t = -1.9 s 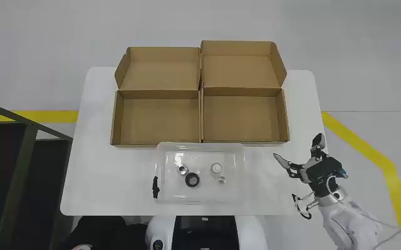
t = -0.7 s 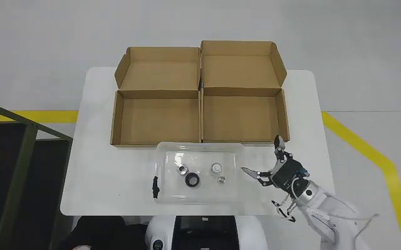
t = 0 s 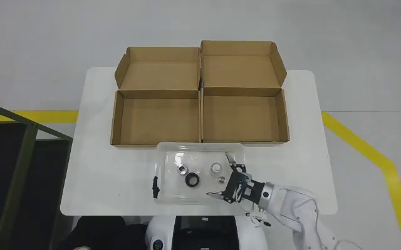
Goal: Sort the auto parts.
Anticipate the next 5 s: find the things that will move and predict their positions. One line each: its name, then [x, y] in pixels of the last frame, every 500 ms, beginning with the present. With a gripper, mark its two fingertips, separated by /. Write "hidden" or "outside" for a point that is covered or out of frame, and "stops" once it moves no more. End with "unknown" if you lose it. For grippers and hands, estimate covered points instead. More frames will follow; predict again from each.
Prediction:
small white spray bottle: [216, 169] [216, 169] [215, 168] [209, 160] [213, 138] [219, 125] [219, 122] [219, 119] stops
robot's right gripper: [207, 196]/[224, 154] [206, 189]/[222, 152] [209, 170]/[213, 160] [205, 163]/[210, 152] [207, 141]/[214, 128] [224, 125]/[230, 112] [211, 125]/[220, 114] [213, 120]/[221, 111] [213, 117]/[220, 110] [213, 118]/[219, 111] [209, 125]/[234, 96]

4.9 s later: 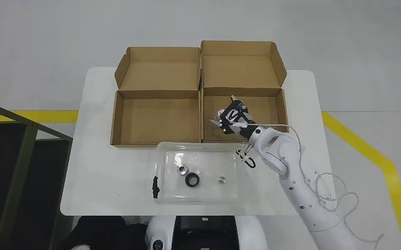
small metal part with yellowish cap: [221, 180] hidden hidden hidden hidden [221, 180] [220, 179] [213, 167] [206, 154] [197, 142] [201, 134]
robot's right gripper: [209, 122]/[231, 98] [207, 161]/[226, 120] [213, 190]/[223, 147] [218, 196]/[224, 154] [220, 188]/[223, 160] [219, 188]/[220, 168] [218, 183]/[218, 175] [212, 173]/[213, 166] [203, 156]/[206, 149] [194, 145]/[199, 136] [204, 141]/[210, 129]

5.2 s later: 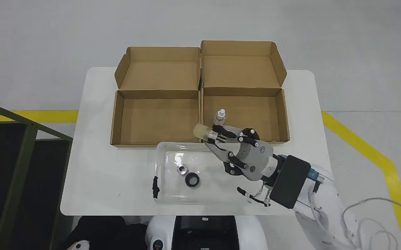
small metal part with yellowish cap: [206, 133] [209, 129] [216, 129] [236, 126] [235, 126] [234, 126] hidden [233, 124] stops
robot's right gripper: [208, 140]/[214, 128] [209, 133]/[215, 122] [215, 133]/[220, 126] [233, 127]/[237, 121] [233, 124]/[237, 118] [229, 125]/[232, 120] [225, 131]/[234, 116] [224, 129]/[239, 104] [207, 162]/[222, 121] [193, 190]/[202, 150] [194, 194]/[200, 156]

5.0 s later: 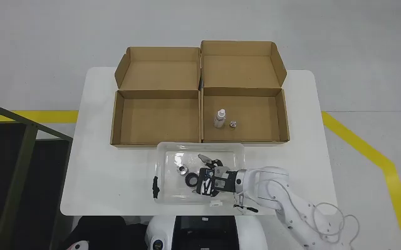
black cylindrical part: [192, 180] [192, 180] [190, 177] [195, 169] [192, 156] [200, 127] [198, 124] [194, 128] [189, 132] [185, 129] [182, 126]
robot's right gripper: [194, 194]/[200, 156] [188, 196]/[193, 161] [186, 185]/[188, 169] [189, 177]/[193, 160] [187, 165]/[192, 144] [192, 137]/[202, 112] [205, 125]/[219, 97] [207, 142]/[221, 111] [180, 148]/[190, 124] [177, 134]/[185, 117] [175, 132]/[182, 118]

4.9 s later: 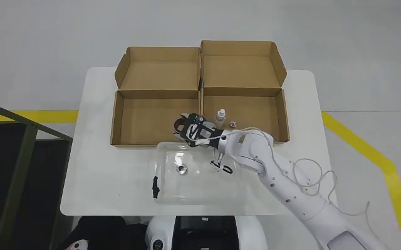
silver metal fitting: [182, 169] [182, 169] [182, 169] hidden hidden hidden hidden [180, 169] [177, 167] [183, 155] [191, 145]
robot's right gripper: [175, 133]/[181, 118] [178, 131]/[185, 118] [176, 138]/[187, 115] [170, 140]/[186, 101] [168, 176]/[178, 130] [173, 193]/[178, 151] [176, 188]/[180, 155] [175, 174]/[176, 163] [170, 172]/[173, 161] [175, 159]/[179, 147] [185, 148]/[190, 134]

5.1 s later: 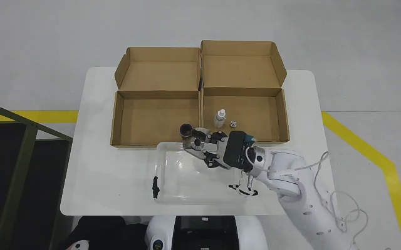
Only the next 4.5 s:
silver metal fitting: [192, 144] [192, 144] [180, 146] [162, 136] [163, 128] hidden hidden hidden hidden hidden
robot's right gripper: [186, 147]/[191, 133] [186, 148]/[191, 135] [173, 149]/[178, 136] [156, 139]/[160, 127] [156, 132]/[160, 121] [160, 132]/[163, 121] [158, 132]/[161, 122] [158, 132]/[162, 120] [156, 131]/[161, 115] [148, 131]/[157, 104]

